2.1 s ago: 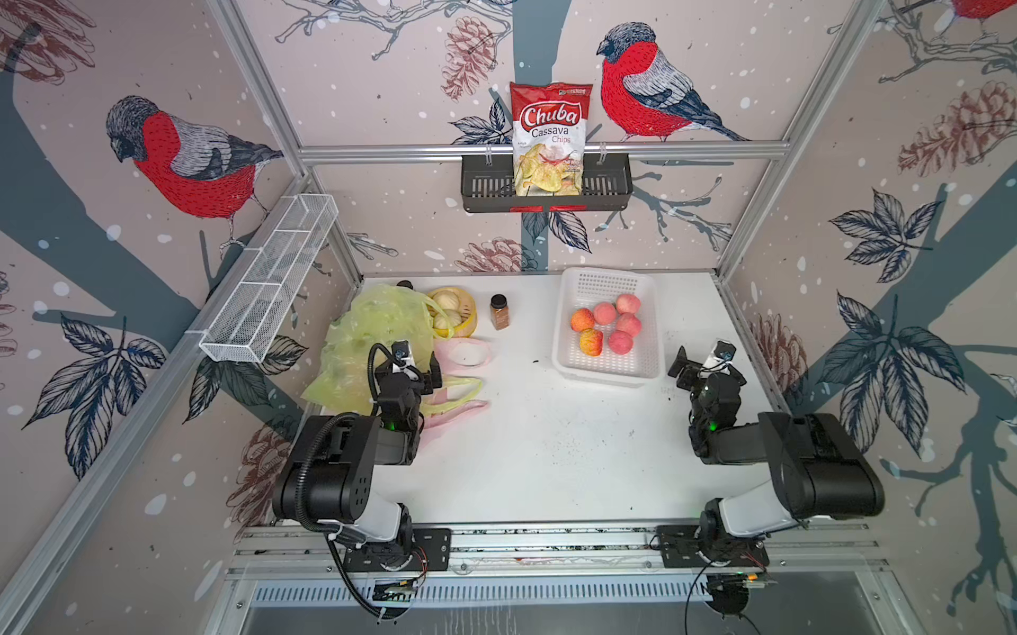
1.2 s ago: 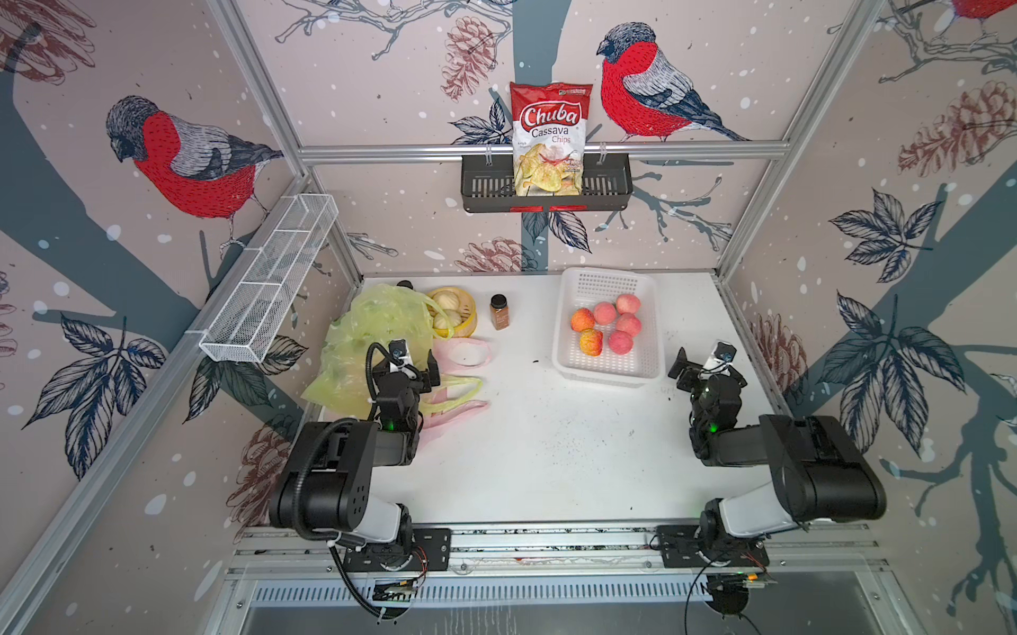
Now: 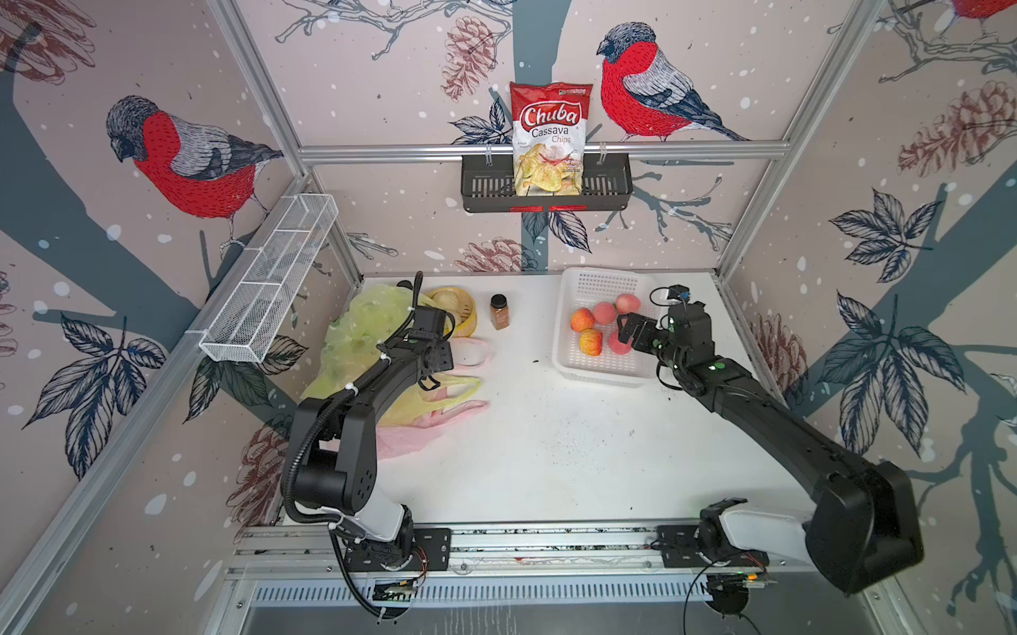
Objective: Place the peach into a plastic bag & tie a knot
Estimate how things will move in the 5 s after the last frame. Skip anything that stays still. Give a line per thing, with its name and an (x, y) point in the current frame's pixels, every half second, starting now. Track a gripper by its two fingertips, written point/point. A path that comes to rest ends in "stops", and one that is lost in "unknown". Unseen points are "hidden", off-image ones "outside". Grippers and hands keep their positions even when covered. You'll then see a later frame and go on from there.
yellow-green plastic bag: (378, 352) (378, 352) (378, 352) (378, 352) (393, 348) (443, 333) (496, 337) (508, 353) stops
yellow-orange peach: (590, 341) (590, 341) (590, 341) (590, 341) (590, 341) (590, 341) (590, 341) (591, 340) (573, 335) (543, 327) (485, 372)
robot's left gripper: (417, 362)/(443, 357) (423, 342)/(424, 342) (410, 333)/(437, 332) (408, 364)/(440, 365) (417, 346)/(418, 346) (425, 291)/(427, 291) (471, 322)/(472, 322) (484, 340)/(485, 340) (489, 332)/(490, 332) stops
robot's right gripper: (619, 318)/(653, 328) (605, 312)/(635, 319) (589, 310)/(623, 317) (588, 322)/(621, 328) (593, 321)/(626, 328) (599, 310)/(632, 316) (582, 331)/(612, 334) (581, 343)/(605, 345) (593, 323)/(608, 324) (535, 329)/(556, 327) (590, 315)/(615, 317)

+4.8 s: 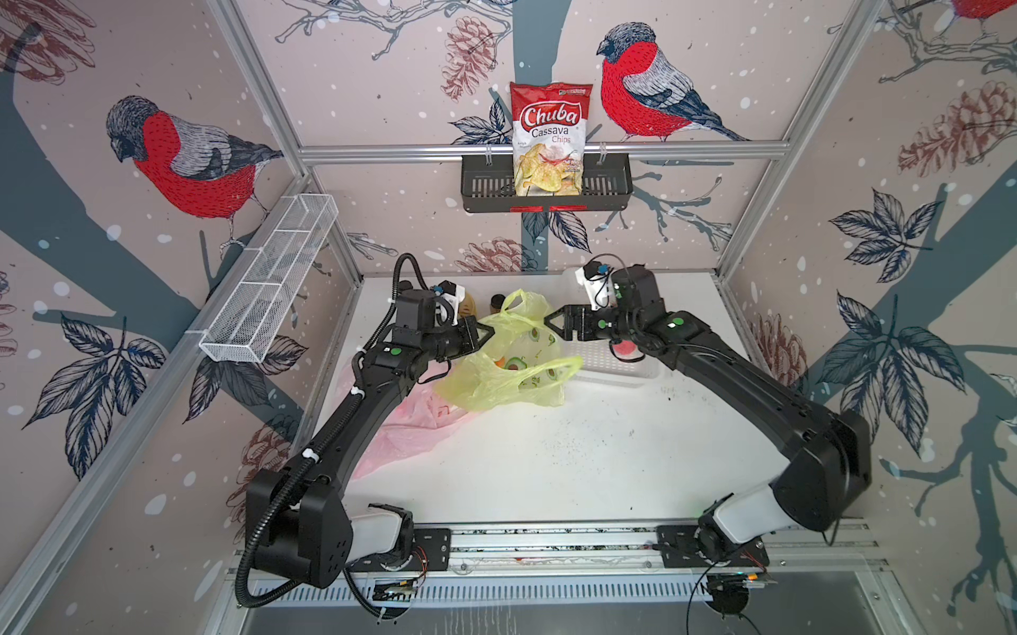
yellow-orange peach: (499, 367) (464, 381) stops
pink-red peach: (623, 343) (623, 343) (623, 343) (613, 329) (570, 335) (517, 365) (506, 371) stops
orange-red peach: hidden (582, 319) (582, 319) (582, 319) hidden hidden (582, 319) (582, 321) (582, 321) (557, 340) (532, 359)
robot's right gripper: (546, 321)/(570, 319) (605, 321)/(637, 326) (607, 337)/(635, 340) (608, 334)/(628, 336) (562, 336)/(580, 335) (522, 338)/(547, 337) (595, 325)/(620, 329) (577, 313)/(605, 318) (569, 315)/(591, 320) (578, 313)/(594, 317) (532, 361)/(550, 360)

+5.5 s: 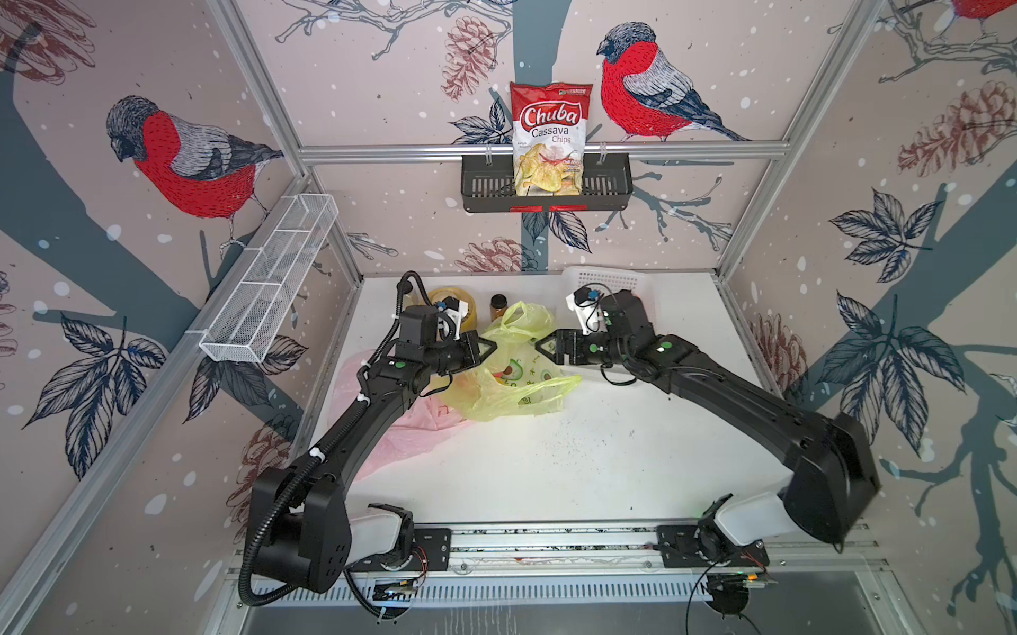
yellow-green plastic bag: (507, 368) (506, 368) (506, 367) (507, 362) (508, 356) (506, 352) (507, 352) (506, 354) (503, 351) (522, 366) (546, 385)
yellow-orange peach: (466, 387) (466, 387) (466, 387) hidden hidden hidden hidden hidden hidden hidden (536, 440)
pink-red peach: (501, 378) (501, 378) (500, 378) (497, 382) (494, 384) hidden hidden hidden hidden hidden (543, 427)
orange-red peach: (507, 378) (506, 380) (505, 381) (501, 381) (497, 381) hidden hidden hidden hidden hidden (556, 427)
robot's left gripper: (495, 346)/(496, 346) (496, 347)/(497, 347) (496, 347)/(497, 347) (462, 331)/(480, 328) (481, 351)/(506, 369) (500, 346)/(521, 360) (515, 347)/(517, 348) (504, 343)/(505, 344) (498, 344)/(500, 345) (477, 291)/(479, 292) (518, 319)/(519, 320)
robot's right gripper: (537, 346)/(560, 346) (570, 378)/(587, 373) (564, 378)/(572, 375) (556, 361)/(557, 361) (535, 351)/(535, 351) (517, 345)/(517, 345) (528, 335)/(539, 328) (520, 357)/(556, 335) (536, 319)/(544, 315) (559, 269)/(560, 269) (604, 320)/(605, 320)

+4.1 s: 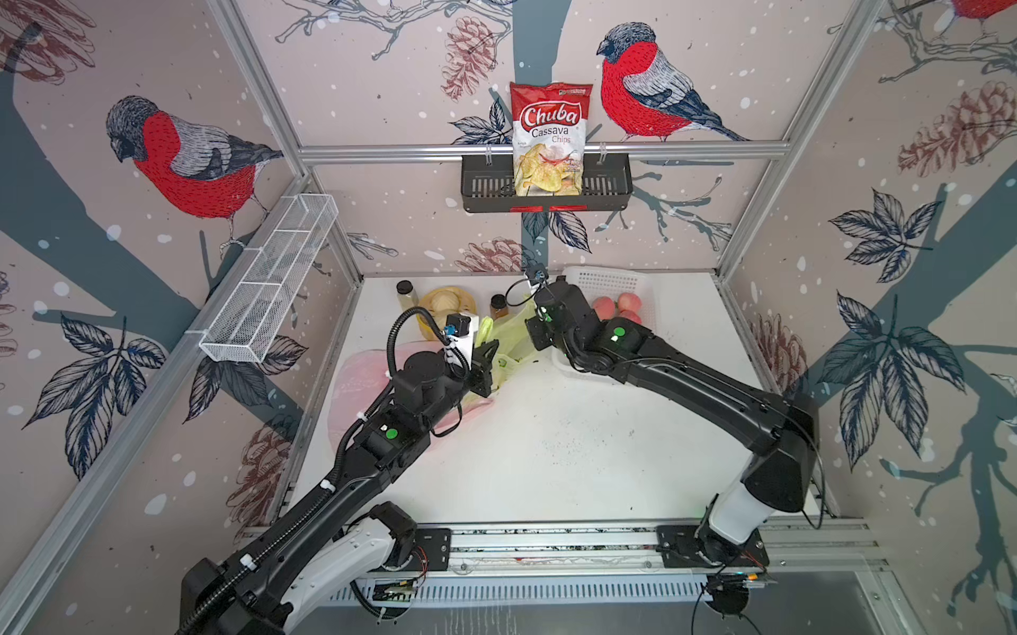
yellow-green plastic bag: (502, 351) (527, 370) (551, 388) (561, 392) (563, 391) (564, 389) (566, 389) (572, 390) (575, 391) stops
robot's left gripper: (495, 341)/(497, 342) (477, 293)/(479, 294) (527, 329)/(528, 330) (558, 336)/(559, 337) (566, 334)/(567, 335) (566, 335)/(567, 336) (532, 326)/(550, 345) (548, 323)/(555, 328) (548, 328)/(563, 343) (550, 327)/(565, 346) (560, 346)/(560, 347)
robot's right gripper: (538, 309)/(538, 308) (568, 278)/(568, 278) (607, 324)/(607, 324) (620, 300)/(645, 306) (560, 298)/(578, 289) (550, 303)/(557, 298) (542, 298)/(542, 298) (535, 296)/(535, 296) (538, 297)/(538, 297) stops

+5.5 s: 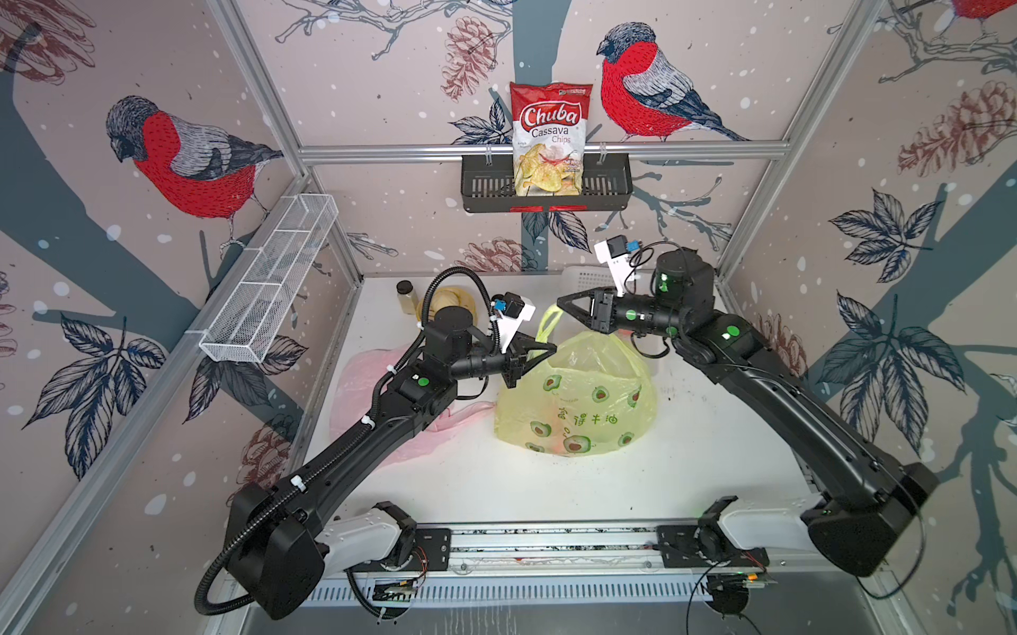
robot's left gripper: (555, 348)/(556, 349) (556, 351)/(556, 351) (557, 350)/(557, 351) (555, 352)/(556, 353) (551, 337)/(552, 338) (547, 328)/(548, 329) (547, 332)/(547, 333) (550, 337)/(551, 338) (555, 343)/(555, 344) (555, 345)/(556, 346) (541, 341)/(542, 342)
robot's right gripper: (559, 301)/(564, 300) (606, 322)/(638, 328) (606, 341)/(637, 344) (625, 332)/(626, 332) (600, 325)/(600, 325) (562, 347)/(562, 347) (589, 321)/(616, 308) (601, 301)/(639, 298) (576, 300)/(610, 298) (582, 324)/(596, 322) (617, 273)/(617, 273)

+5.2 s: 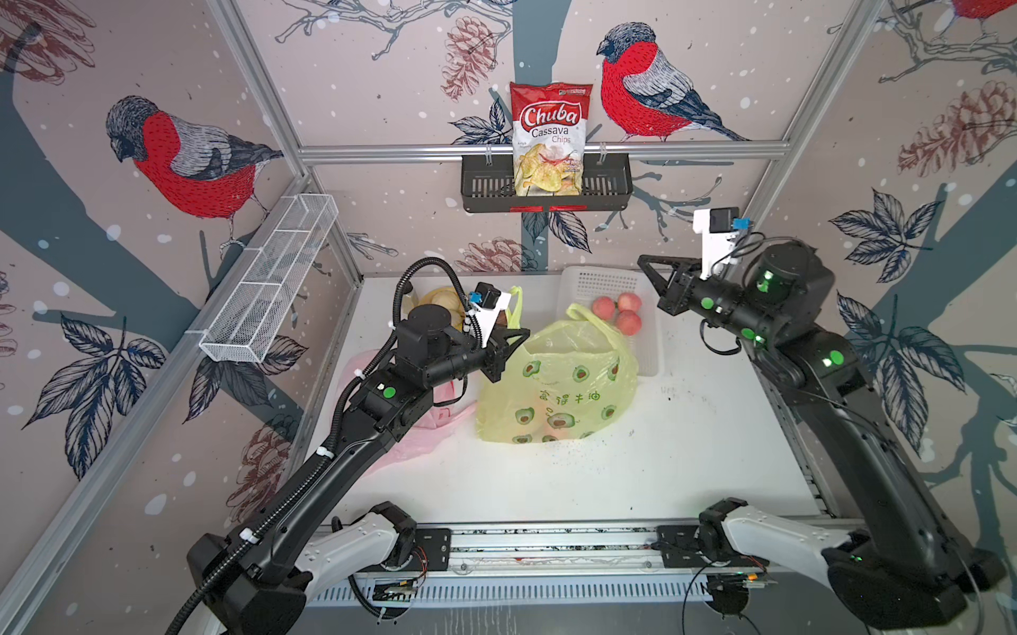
yellow-green plastic bag: (558, 379) (546, 388) (548, 392) (556, 386) (565, 381) (558, 393) (560, 397) (562, 399) stops
pink-red peach: (539, 414) (534, 419) (535, 421) (544, 418) (552, 415) (549, 416) (554, 413) (557, 414) (560, 413) stops
robot's left gripper: (528, 332)/(529, 332) (535, 346)/(535, 346) (535, 348)/(535, 349) (531, 348)/(532, 348) (535, 331)/(536, 331) (547, 336)/(547, 337) (550, 337)/(552, 340) (558, 338)/(561, 343) (560, 337)/(563, 342) (560, 336)/(564, 341) (562, 334)/(570, 347)
robot's right gripper: (638, 260)/(638, 259) (580, 302)/(614, 300) (570, 321)/(584, 320) (586, 301)/(586, 301) (575, 319)/(575, 319) (550, 340)/(550, 340) (552, 356)/(552, 356) (547, 359)/(547, 346) (544, 336)/(544, 335) (538, 332)/(538, 331) (537, 329)/(537, 329)

